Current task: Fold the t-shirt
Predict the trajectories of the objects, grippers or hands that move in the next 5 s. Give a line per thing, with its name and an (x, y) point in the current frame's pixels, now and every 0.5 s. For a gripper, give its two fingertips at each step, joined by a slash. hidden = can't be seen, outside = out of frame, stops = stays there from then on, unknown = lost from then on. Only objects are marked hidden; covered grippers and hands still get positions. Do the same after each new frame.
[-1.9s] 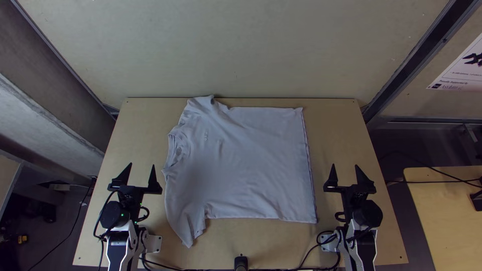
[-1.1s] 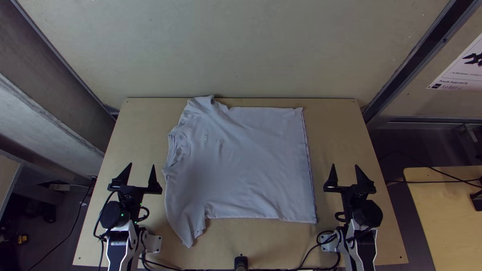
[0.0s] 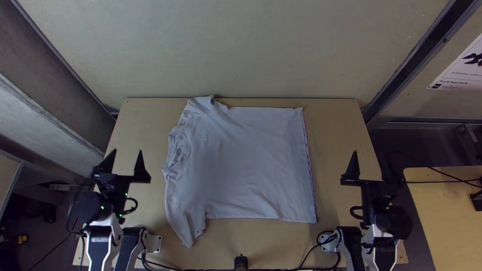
robot's left gripper: (117, 147)/(145, 149) (108, 101)/(138, 103) (134, 70)/(161, 74) (161, 77)/(182, 77) (173, 92)/(191, 91) (178, 100)/(195, 99) stops
robot's right gripper: (354, 149)/(383, 151) (360, 108)/(392, 109) (348, 70)/(378, 71) (326, 73)/(349, 76) (311, 88)/(331, 92) (307, 93)/(327, 97) (306, 96)/(325, 101) (300, 101)/(317, 105) (295, 101)/(312, 106) (288, 106)/(304, 111) (292, 105)/(307, 111)

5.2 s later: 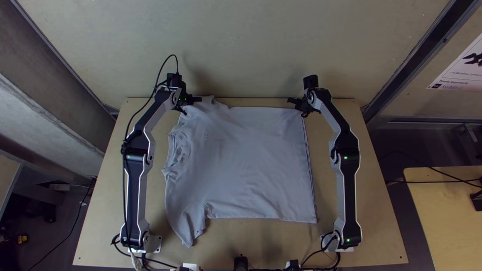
robot's left gripper: (182, 99)/(196, 99) (187, 89)/(187, 89) (185, 88)/(185, 88) (177, 96)/(177, 96) (175, 110)/(175, 110) (174, 127)/(174, 127) (176, 142)/(176, 142) (167, 146)/(185, 145) (155, 130)/(175, 129) (152, 153)/(173, 156) (150, 208)/(172, 207)
robot's right gripper: (292, 105)/(308, 111) (293, 98)/(309, 103) (295, 95)/(312, 100) (297, 102)/(315, 106) (300, 109)/(318, 113) (301, 123)/(320, 126) (299, 133)/(318, 136) (301, 137)/(320, 141) (316, 125)/(337, 130) (334, 144)/(358, 151) (328, 163)/(352, 171)

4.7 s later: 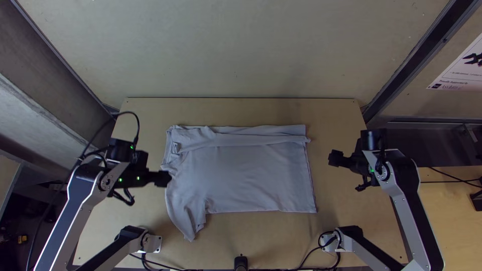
light grey t-shirt: (236, 172) (236, 172) (236, 172) (236, 172) (236, 172) (236, 172) (236, 172) (236, 172) (235, 166) (236, 158) (236, 151)
robot's left gripper: (150, 177)/(172, 179) (151, 216)/(173, 214) (157, 220)/(179, 218) (161, 220)/(183, 222) (163, 218)/(184, 222) (164, 212)/(185, 215) (164, 212)/(185, 214) (163, 208)/(184, 210) (153, 187)/(174, 186) (161, 171)/(161, 171) (163, 151)/(163, 151)
robot's right gripper: (331, 157)/(355, 163) (324, 171)/(345, 180) (317, 178)/(338, 187) (312, 183)/(333, 192) (311, 193)/(333, 201) (306, 205)/(327, 211) (302, 208)/(323, 212) (301, 207)/(321, 210) (306, 189)/(327, 193) (304, 170)/(325, 175) (301, 148)/(321, 153)

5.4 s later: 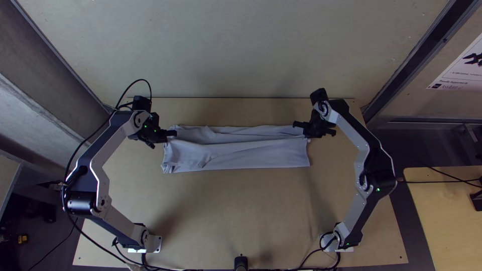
light grey t-shirt: (236, 148) (235, 145) (235, 145) (235, 145) (235, 145) (235, 145) (236, 145) (229, 146) (197, 147) (169, 148) (169, 147)
robot's left gripper: (164, 141)/(164, 141) (161, 134)/(179, 132) (158, 129)/(175, 124) (153, 142)/(165, 134) (156, 153)/(167, 145) (164, 150)/(171, 142) (179, 147)/(191, 142) (174, 146)/(191, 143) (136, 149)/(155, 148) (92, 136)/(114, 140) (113, 118)/(135, 130)
robot's right gripper: (297, 135)/(316, 139) (294, 128)/(312, 132) (306, 124)/(325, 128) (314, 113)/(335, 117) (315, 109)/(337, 113) (310, 113)/(332, 117) (309, 117)/(331, 120) (307, 124)/(329, 127) (306, 128)/(327, 131) (306, 128)/(328, 131) (311, 130)/(333, 134)

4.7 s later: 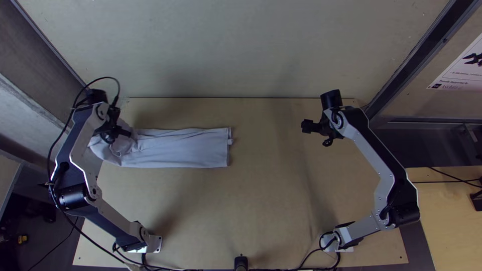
light grey t-shirt: (162, 148) (173, 147) (188, 147) (191, 148) stops
robot's left gripper: (99, 129)/(121, 136) (123, 119)/(144, 132) (159, 123)/(178, 136) (187, 134)/(204, 146) (232, 129)/(250, 131) (216, 123)/(235, 128) (148, 88)/(174, 92) (85, 94)/(119, 96) (68, 150)/(105, 148) (93, 158)/(123, 154) (124, 165)/(149, 164)
robot's right gripper: (307, 129)/(328, 132) (315, 129)/(337, 133) (320, 134)/(342, 139) (322, 140)/(344, 145) (317, 146)/(338, 150) (326, 128)/(349, 131) (353, 89)/(384, 90) (394, 88)/(435, 90) (391, 153)/(432, 152) (358, 158)/(390, 157) (322, 163)/(346, 162)

